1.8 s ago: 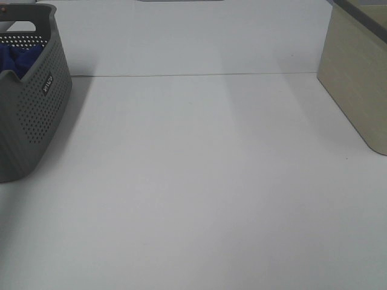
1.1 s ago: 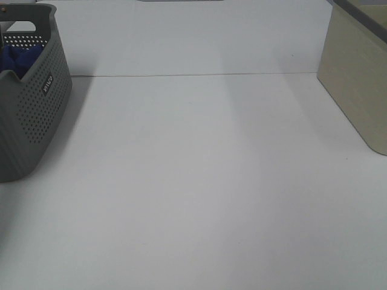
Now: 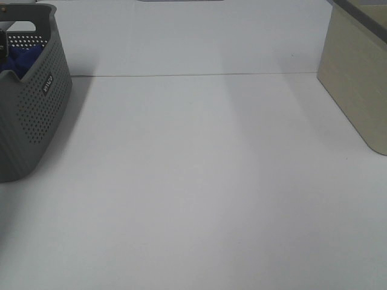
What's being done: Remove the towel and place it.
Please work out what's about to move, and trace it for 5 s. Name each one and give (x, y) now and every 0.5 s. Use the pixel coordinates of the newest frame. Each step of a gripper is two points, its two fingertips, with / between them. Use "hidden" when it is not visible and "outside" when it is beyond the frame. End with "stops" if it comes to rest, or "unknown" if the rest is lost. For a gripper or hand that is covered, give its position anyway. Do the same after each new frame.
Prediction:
blue towel: (17, 62) (17, 61) (16, 58) (15, 50) (22, 37) (62, 33) (114, 36) (144, 43) (150, 44) (152, 45) (157, 47)
right gripper: outside outside outside outside outside (314, 149)/(350, 92) (258, 80)/(274, 44) (237, 59)/(248, 35) (202, 79)/(212, 60) (212, 84)/(215, 80) (229, 78)/(232, 74)

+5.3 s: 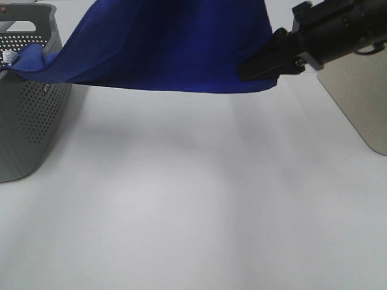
blue towel: (160, 48) (218, 61) (225, 62) (219, 61) (203, 58) (187, 43) (199, 43) (212, 47) (197, 53) (181, 60) (169, 70)

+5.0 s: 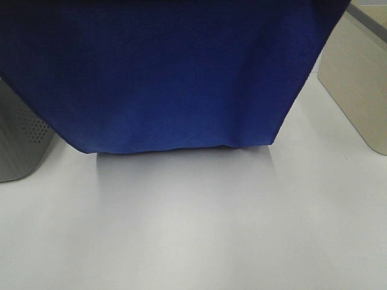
blue towel: (169, 70) (182, 123) (184, 193) (190, 202) (196, 211) stops
left gripper: outside (5, 129)/(5, 125) (10, 265)/(10, 260) outside outside outside outside outside outside (102, 180)/(143, 203) (84, 125)/(128, 139)
right gripper: outside (342, 95)/(341, 90) (354, 228)/(354, 222) outside outside outside outside outside outside (307, 199)/(342, 198) (296, 139)/(349, 137)

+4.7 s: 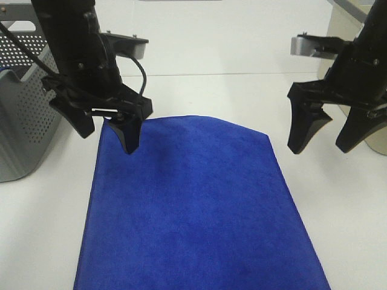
blue towel: (197, 212) (197, 212) (197, 212) (197, 212) (197, 212) (197, 212) (197, 212) (198, 211) (200, 204) (203, 197) (204, 190)
left gripper: (86, 136)/(130, 152) (83, 117)/(127, 129) (108, 108)/(150, 116) (92, 116)/(133, 119) (88, 128)/(128, 130) (102, 129)/(138, 131) (119, 129)/(151, 131) (134, 124)/(161, 126) (141, 104)/(161, 104) (148, 84)/(161, 82) (155, 68)/(162, 65)
right gripper: (294, 152)/(343, 151) (296, 127)/(352, 126) (281, 110)/(325, 117) (266, 111)/(305, 120) (258, 114)/(293, 124) (246, 120)/(279, 126) (235, 126)/(263, 128) (226, 127)/(250, 126) (228, 102)/(248, 105) (230, 78)/(246, 84) (231, 59)/(242, 67)

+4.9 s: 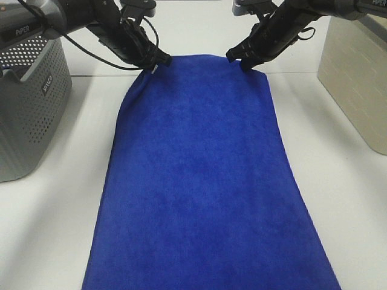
blue towel: (204, 192) (202, 186) (199, 181) (198, 184) (198, 188) stops
left gripper: (154, 69)/(161, 66) (158, 67)/(165, 64) (162, 65)/(169, 63) (160, 67)/(167, 65) (157, 70)/(164, 68) (148, 65)/(157, 59) (122, 44)/(141, 37) (76, 7)/(118, 13) outside outside outside
right gripper: (232, 60)/(244, 68) (230, 58)/(238, 63) (228, 56)/(232, 58) (230, 64)/(236, 65) (233, 73)/(241, 73) (235, 68)/(252, 65) (244, 46)/(276, 41) (269, 21)/(309, 17) outside outside outside

